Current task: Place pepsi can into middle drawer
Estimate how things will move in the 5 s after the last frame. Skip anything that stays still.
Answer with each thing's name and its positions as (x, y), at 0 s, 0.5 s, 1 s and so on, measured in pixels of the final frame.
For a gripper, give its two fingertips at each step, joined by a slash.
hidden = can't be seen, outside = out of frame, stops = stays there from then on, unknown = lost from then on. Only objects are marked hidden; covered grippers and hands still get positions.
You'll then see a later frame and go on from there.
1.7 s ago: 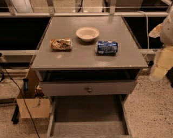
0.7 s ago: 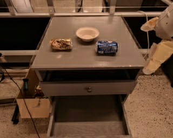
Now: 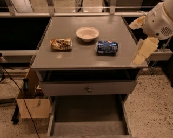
robot gripper with yellow fingers: (134, 66)/(130, 26) (124, 58)/(122, 23) (119, 52)/(118, 22) (117, 48)/(117, 22) (115, 48)/(116, 25) (113, 51)/(113, 29) (111, 55)/(111, 34) (109, 58)/(109, 38) (107, 59)/(108, 40) (106, 57)/(107, 42) (106, 54)/(107, 43)

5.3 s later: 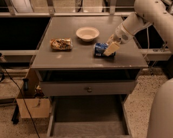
blue pepsi can: (105, 50) (105, 50) (109, 48) (116, 45) (126, 44) (129, 59) (129, 72) (125, 74) (119, 84) (114, 92) (110, 94)
robot gripper with yellow fingers: (106, 54)/(107, 43) (106, 54)/(107, 43) (109, 53)/(110, 42) (116, 50)/(118, 38) (126, 51)/(129, 36) (129, 67)/(133, 49) (129, 81)/(134, 63) (125, 83)/(130, 65) (119, 93)/(125, 76) (114, 101)/(120, 86) (109, 103)/(115, 89)

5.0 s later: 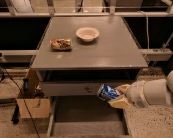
blue pepsi can: (110, 94) (107, 96) (107, 98) (108, 101) (107, 103) (107, 105) (104, 109) (101, 112) (100, 113) stops
robot gripper with yellow fingers: (109, 103)/(115, 89) (107, 103)/(112, 90) (107, 105)/(112, 92) (107, 108)/(112, 96) (107, 109)/(112, 98) (107, 111)/(111, 101) (104, 113)/(108, 104) (100, 117)/(105, 108) (99, 118)/(104, 109) stops

